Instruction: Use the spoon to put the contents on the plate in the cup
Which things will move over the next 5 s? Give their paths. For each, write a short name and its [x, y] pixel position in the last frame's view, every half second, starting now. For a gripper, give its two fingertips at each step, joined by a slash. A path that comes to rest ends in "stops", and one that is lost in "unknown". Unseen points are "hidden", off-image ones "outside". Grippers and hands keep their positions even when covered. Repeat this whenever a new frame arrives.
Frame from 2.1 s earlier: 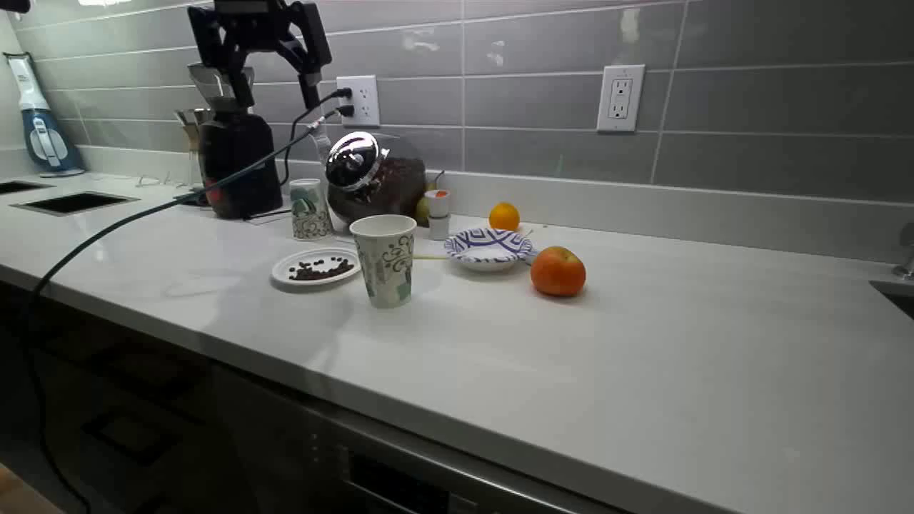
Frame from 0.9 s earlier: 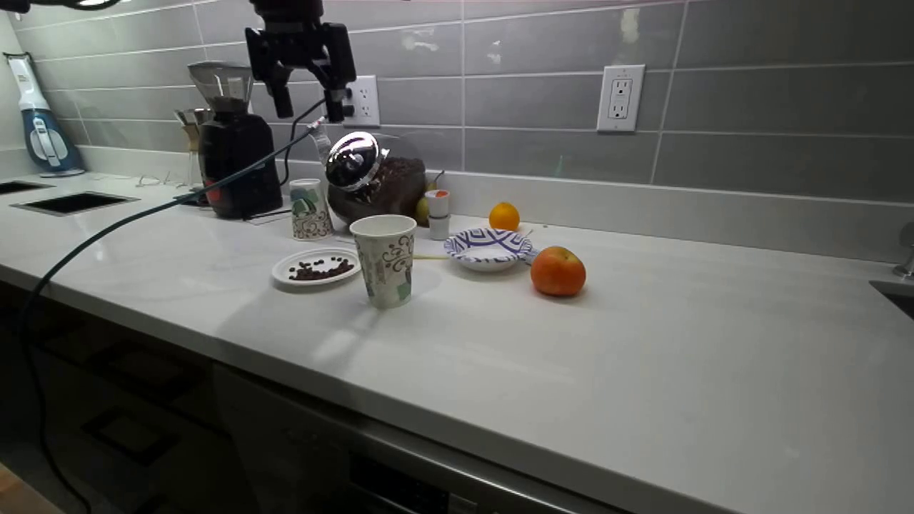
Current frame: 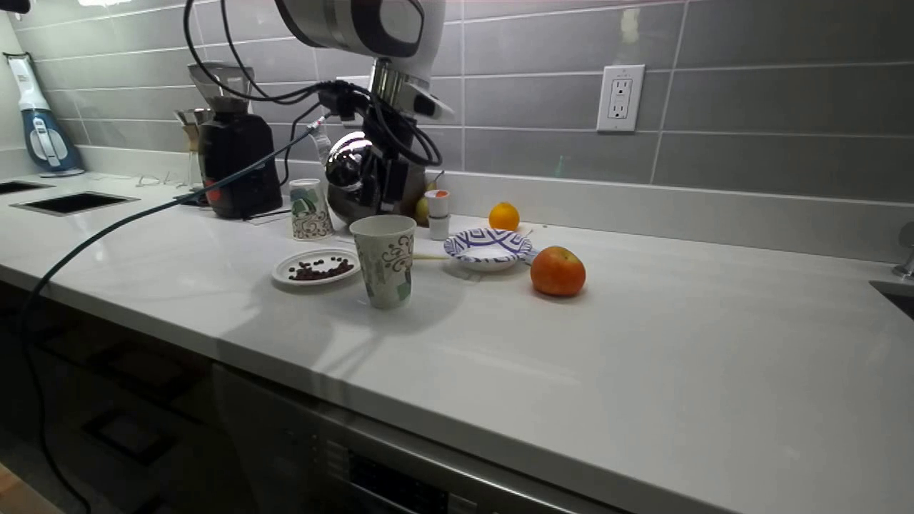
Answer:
gripper: [382, 224]/[367, 208] [388, 231]/[375, 214] [400, 246]/[389, 227] [404, 253]/[399, 233] [406, 263]/[404, 248] [407, 265]/[407, 255] [407, 231]/[407, 231] [396, 199]/[396, 198] [408, 233]/[405, 223] [412, 268]/[406, 247] [413, 266]/[410, 253]

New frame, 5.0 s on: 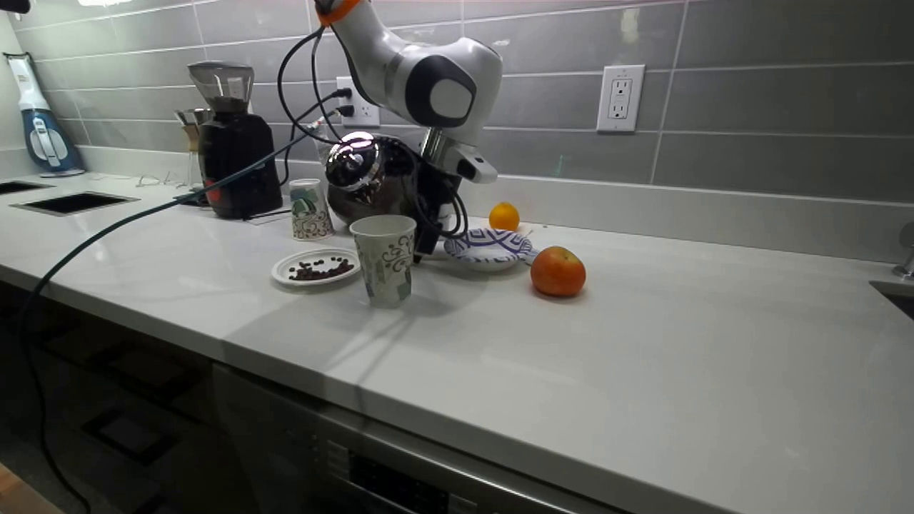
cream plastic spoon: [404, 256] [404, 251] [397, 228] [363, 216] [334, 206] [340, 212] [351, 232] [364, 243] [369, 244] [356, 245] [345, 248]
gripper: [413, 266]/[410, 253] [414, 257]/[413, 254] [406, 235]/[405, 232] [375, 206]/[375, 203] [343, 207]/[343, 205] [350, 211]/[350, 208] [358, 236]/[358, 232] [366, 242]/[366, 239] [374, 241]/[373, 237] [362, 238]/[360, 235] [353, 245]/[351, 242]

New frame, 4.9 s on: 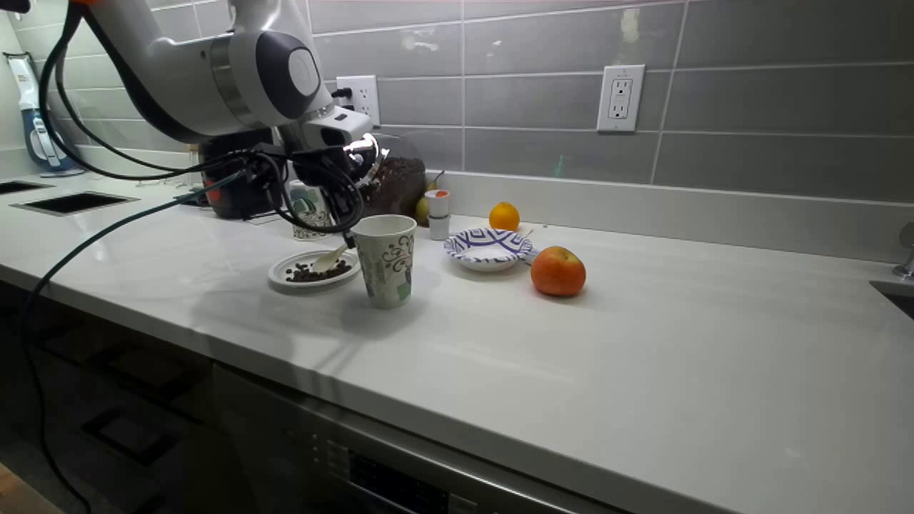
cream plastic spoon: [346, 248] [343, 248] [341, 248] [339, 249] [336, 250] [333, 250] [329, 250] [327, 253] stops
gripper: [354, 244]/[352, 241] [351, 246]/[349, 243] [350, 246]/[348, 243] [345, 245]/[342, 242] [346, 246]/[343, 243] [345, 246]/[342, 243] [341, 247]/[338, 244] [338, 250]/[335, 247] stops

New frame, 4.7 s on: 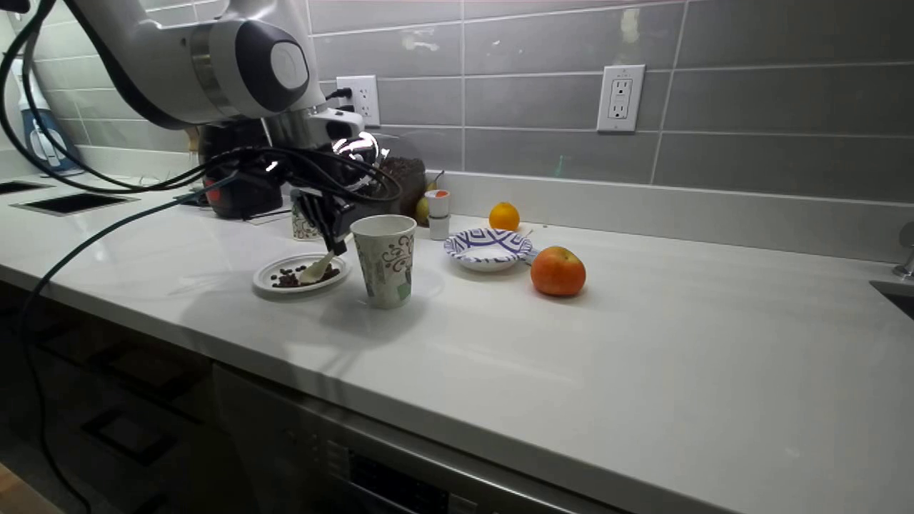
cream plastic spoon: [330, 257] [318, 257] [301, 265] [292, 269] [285, 272] [278, 275] [287, 239] [297, 191] [341, 178] [392, 176] [410, 190]
small white plate: [300, 274] [295, 274] [280, 279] [275, 282] [270, 284] stops
dark coffee beans: [303, 276] [297, 277] [282, 282] [275, 285] [270, 287] stops
gripper: [340, 252]/[336, 250] [329, 253]/[324, 251] [314, 260]/[309, 259] [296, 273]/[291, 271] [292, 278]/[288, 276] [290, 274]/[287, 272] [303, 245]/[301, 243] [309, 193]/[308, 191] [355, 175]/[355, 174] [403, 180]/[404, 179] [418, 188]/[420, 186]

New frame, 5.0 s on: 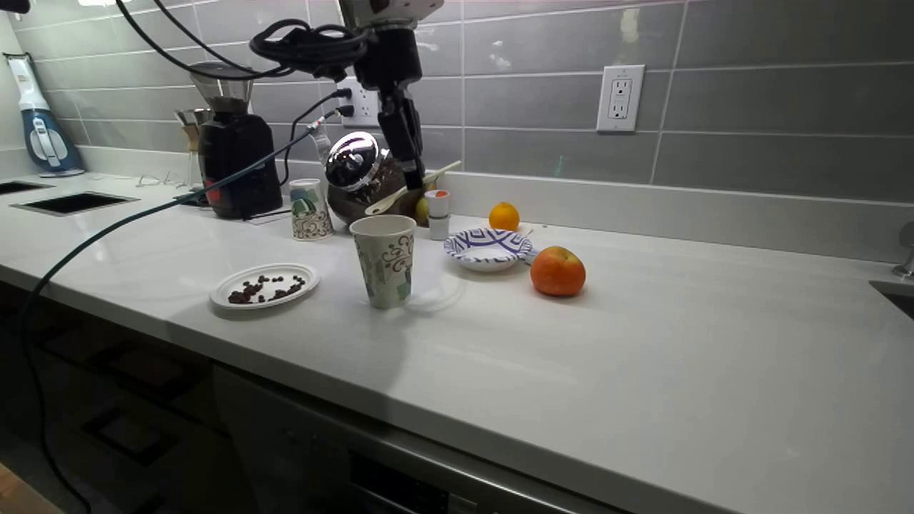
cream plastic spoon: [410, 190] [418, 192] [423, 188] [419, 180] [412, 180] [419, 161] [419, 144] [402, 152] [387, 165] [362, 197] [369, 232]
gripper: [418, 188]/[420, 186] [415, 195]/[417, 194] [432, 180]/[434, 178] [422, 175]/[425, 173] [416, 172]/[419, 170] [424, 160]/[426, 157] [439, 132]/[439, 128] [396, 157]/[396, 153] [394, 166]/[394, 163] [370, 197]/[371, 195] [374, 232]/[375, 230]

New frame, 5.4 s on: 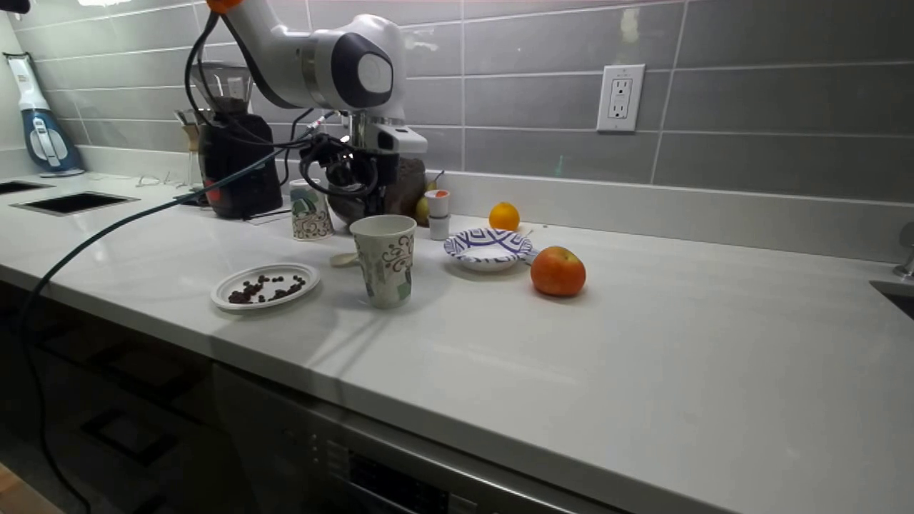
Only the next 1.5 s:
gripper: [375, 255]/[376, 253] [387, 233]/[385, 225] [378, 168]/[357, 158] [336, 133]/[301, 120]

